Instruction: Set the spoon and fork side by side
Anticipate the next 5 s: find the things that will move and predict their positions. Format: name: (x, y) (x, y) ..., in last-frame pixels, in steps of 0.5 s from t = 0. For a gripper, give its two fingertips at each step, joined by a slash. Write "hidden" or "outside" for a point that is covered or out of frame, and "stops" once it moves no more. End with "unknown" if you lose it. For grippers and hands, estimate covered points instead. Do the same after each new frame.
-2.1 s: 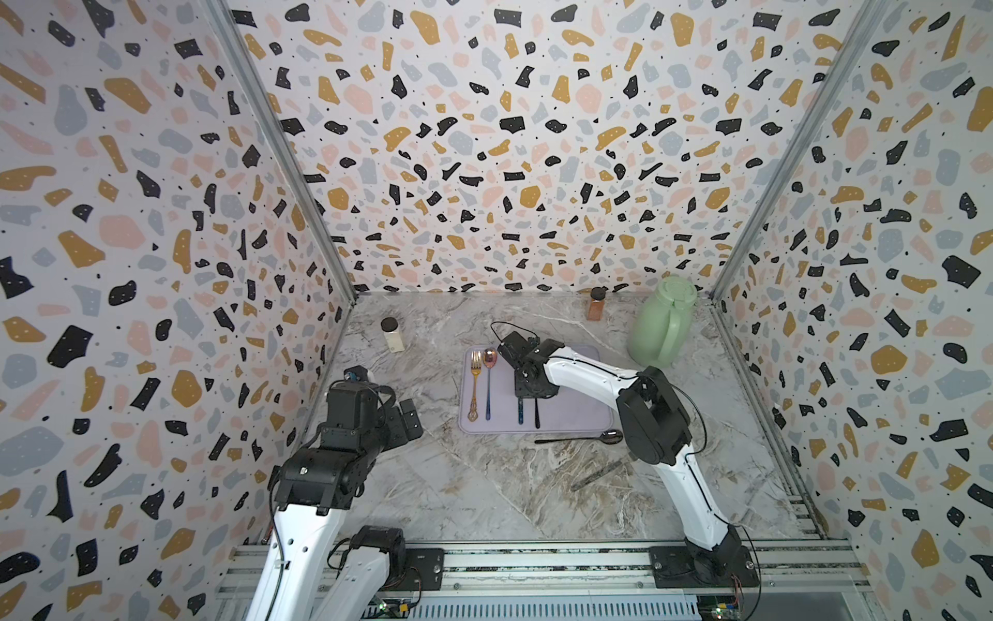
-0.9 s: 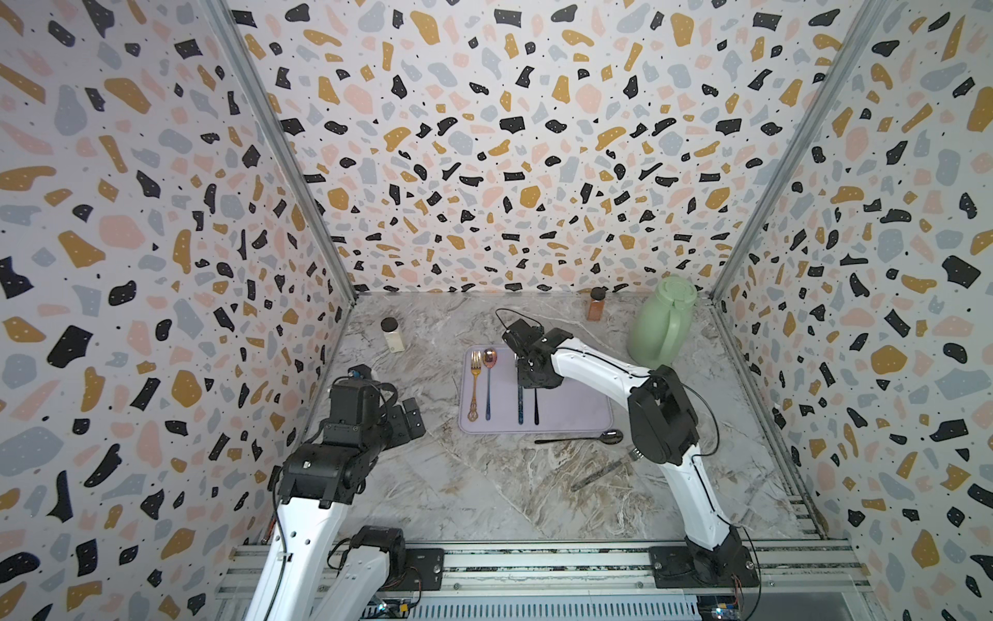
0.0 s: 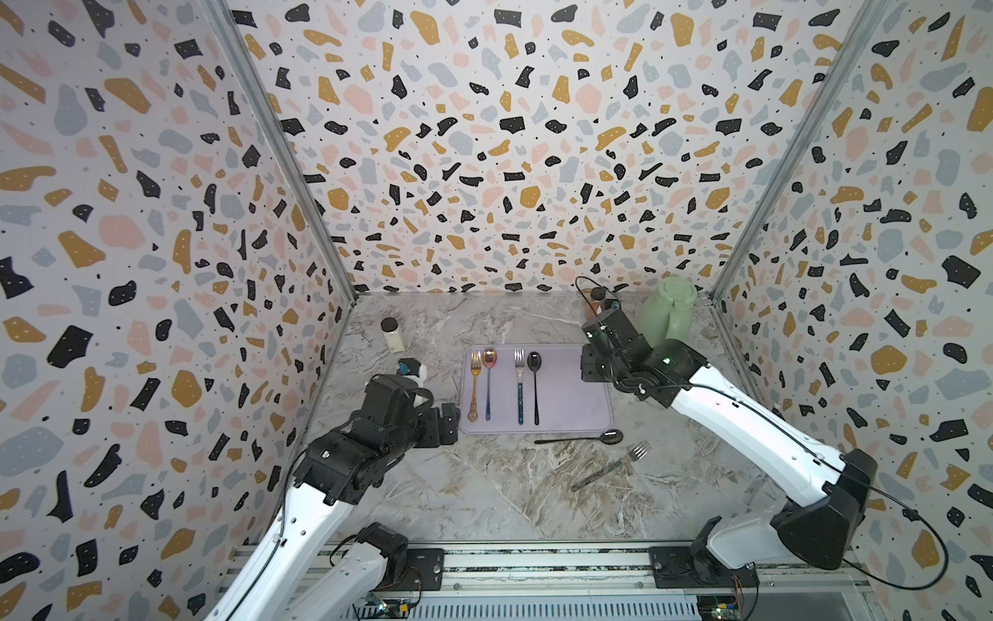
silver fork with grey handle: (610, 467) (610, 467) (610, 467) (610, 467) (610, 467) (621, 460) hidden (562, 377) stops
robot's left gripper: (416, 414)/(459, 413) (517, 418)/(554, 445) (571, 453)/(589, 480) (585, 467)/(596, 488) (591, 478)/(594, 485) (602, 452)/(604, 456) (577, 389)/(581, 390) (564, 393)/(567, 393) (563, 399)/(566, 399) (561, 402)/(573, 403) (552, 418)/(573, 424)
robot's right gripper: (585, 358)/(603, 358) (642, 370)/(665, 372) (664, 385)/(687, 389) (662, 387)/(683, 393) (661, 385)/(682, 391) (671, 383)/(691, 389) (684, 382)/(705, 390) (676, 384)/(697, 391) (673, 383)/(693, 391) stops

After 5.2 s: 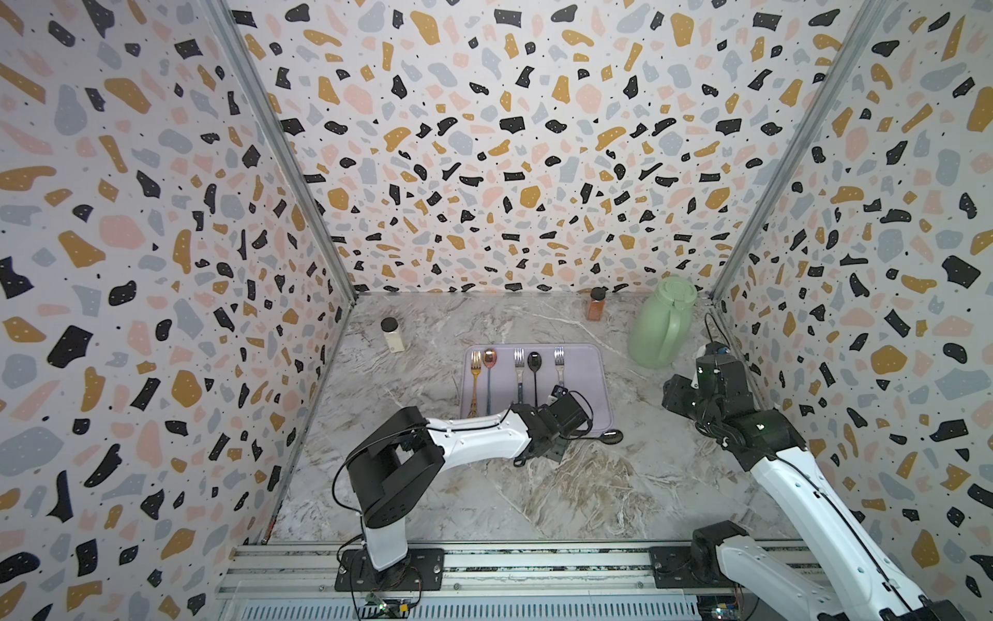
black spoon: (580, 438) (580, 438) (581, 439) (585, 449) (599, 468) (599, 469) (601, 471) (608, 469) (605, 434) (589, 399) (576, 387)
robot's left gripper: (536, 434)/(558, 443) (541, 436)/(563, 447) (546, 439)/(565, 448) (554, 460)/(573, 470) (581, 512)/(599, 527) (521, 445)/(545, 453) (489, 439)/(515, 445) (485, 441)/(512, 448) (474, 435)/(502, 443) (462, 424)/(491, 432) (453, 424)/(483, 432)
robot's right gripper: (665, 385)/(684, 393) (663, 385)/(682, 392) (662, 384)/(682, 392) (660, 388)/(680, 395) (650, 414)/(667, 422) (602, 453)/(621, 457) (598, 463)/(608, 465) (611, 466)/(612, 466) (602, 415)/(603, 415) (585, 383)/(587, 383) (573, 381)/(574, 381)

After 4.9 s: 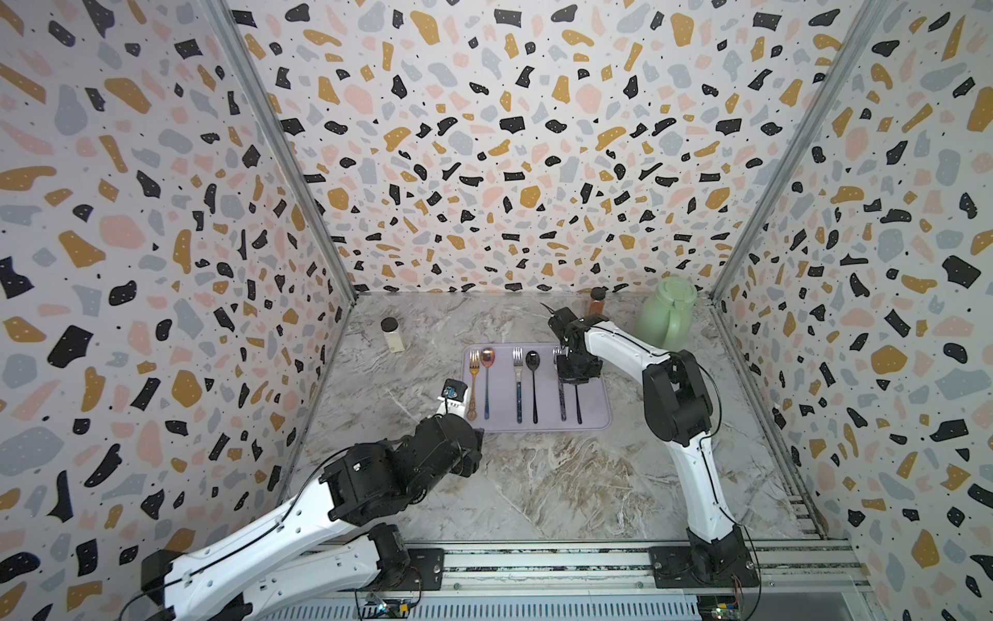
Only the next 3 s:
robot's left gripper: (452, 424)/(483, 432) (445, 414)/(482, 422) (418, 373)/(464, 378) (378, 399)/(419, 397) (388, 391)/(428, 388) stops
robot's right gripper: (574, 382)/(575, 382) (575, 375)/(589, 374) (617, 358)/(653, 355) (645, 396)/(685, 390) (659, 388)/(699, 387) stops

